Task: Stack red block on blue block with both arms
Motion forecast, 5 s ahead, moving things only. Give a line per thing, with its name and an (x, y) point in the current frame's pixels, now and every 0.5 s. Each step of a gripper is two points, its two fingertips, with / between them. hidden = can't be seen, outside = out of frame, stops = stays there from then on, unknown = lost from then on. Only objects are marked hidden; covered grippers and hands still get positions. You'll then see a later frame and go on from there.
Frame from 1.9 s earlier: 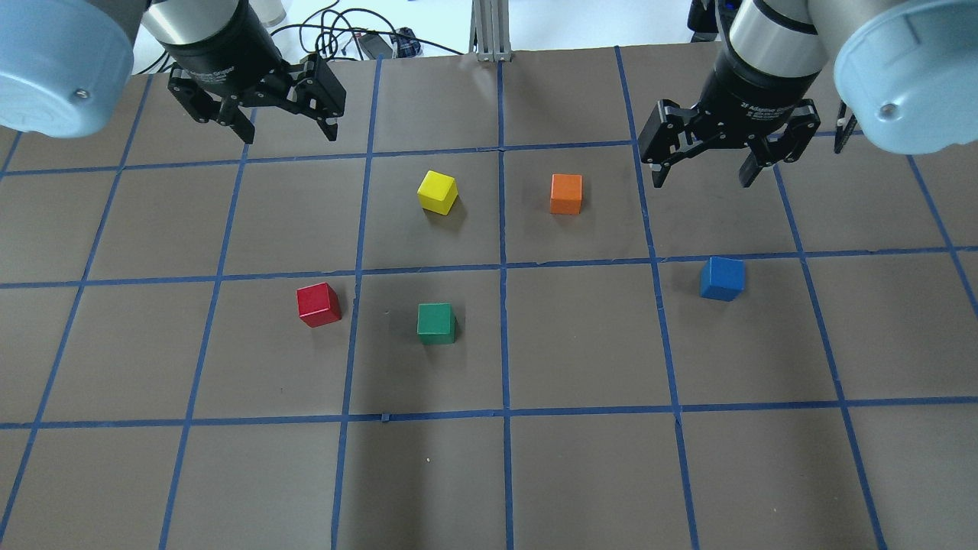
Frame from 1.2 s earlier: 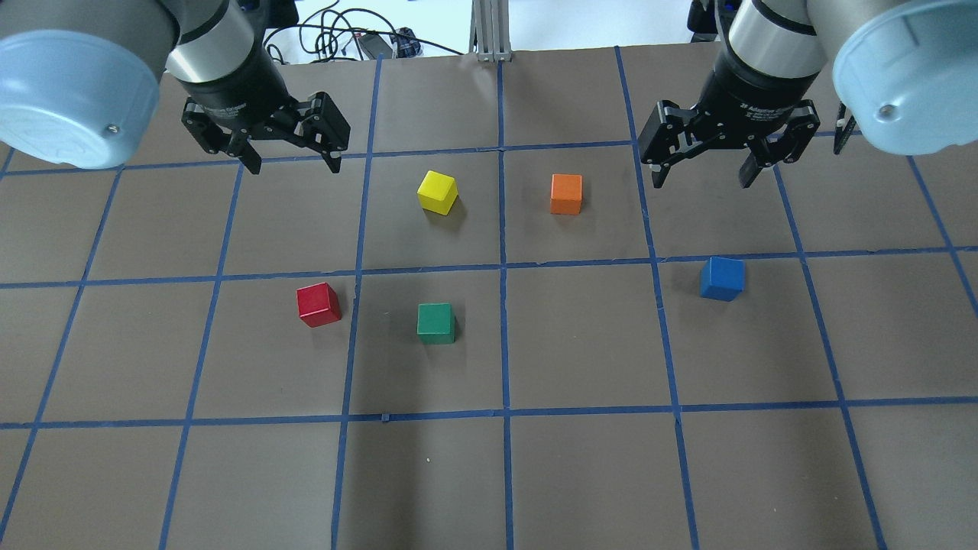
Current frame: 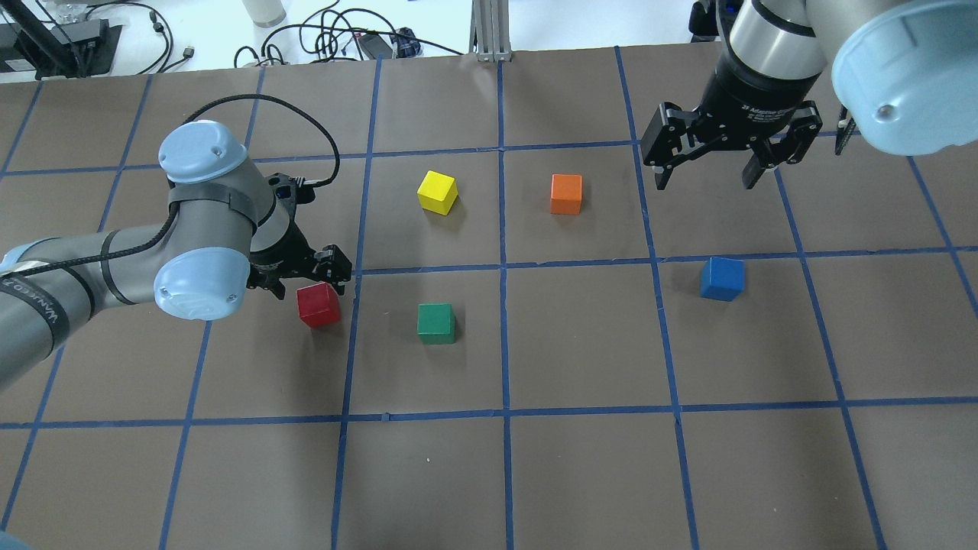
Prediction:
red block: (318, 304) (317, 304) (315, 298) (347, 252) (416, 239) (500, 270) (535, 301) (536, 308) stops
robot's left gripper: (284, 293)/(339, 289) (292, 312)/(345, 307) (296, 306)/(328, 304) (307, 252)/(341, 253) (411, 242)/(446, 242) (493, 278)/(526, 276) (517, 305)/(550, 304) (504, 290)/(561, 289) (433, 232)/(494, 227) (310, 194)/(377, 190) (246, 183)/(317, 183)
robot's right gripper: (662, 183)/(742, 182) (662, 184)/(742, 184) (662, 184)/(742, 184) (663, 186)/(743, 185) (663, 186)/(743, 186) (663, 185)/(743, 185) (663, 185)/(743, 185) (662, 186)/(742, 186) (641, 210)/(720, 216) (606, 258)/(679, 269) (556, 288)/(618, 306)

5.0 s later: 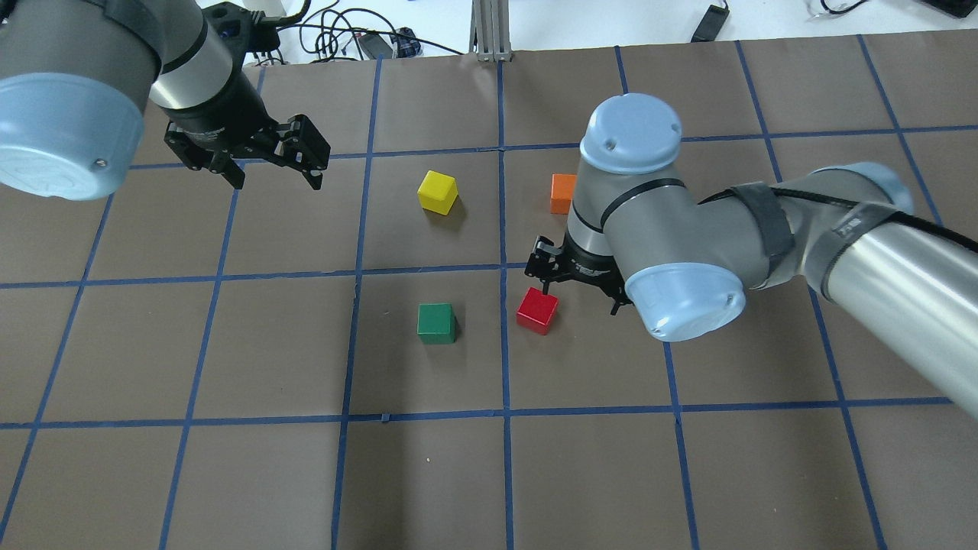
red block: (536, 310) (536, 310) (537, 310) (544, 305) (550, 300) (578, 287) (643, 263) (707, 256) (737, 256) stops
robot's right gripper: (551, 289)/(613, 308) (523, 294)/(577, 316) (513, 299)/(565, 320) (514, 309)/(562, 326) (527, 308)/(559, 318) (556, 291)/(591, 299) (623, 265)/(660, 271) (690, 260)/(727, 262) (718, 257)/(755, 258) (718, 268)/(754, 268) (718, 270)/(754, 271)

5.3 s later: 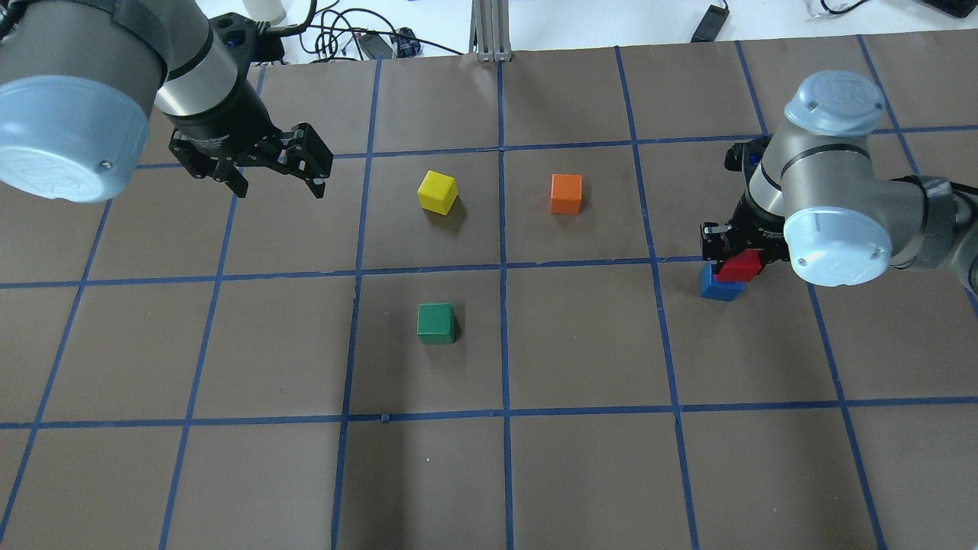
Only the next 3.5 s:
robot's left gripper: (248, 191)/(318, 191) (248, 191)/(319, 191) (247, 190)/(318, 190) (248, 189)/(318, 189) (248, 189)/(319, 189) (247, 187)/(318, 187) (244, 171)/(316, 170) (250, 155)/(323, 156)
robot's right gripper: (718, 267)/(754, 268) (718, 263)/(753, 264) (716, 266)/(751, 267) (715, 268)/(751, 269) (707, 267)/(765, 270) (730, 226)/(799, 228) (707, 172)/(788, 176) (676, 169)/(757, 173)

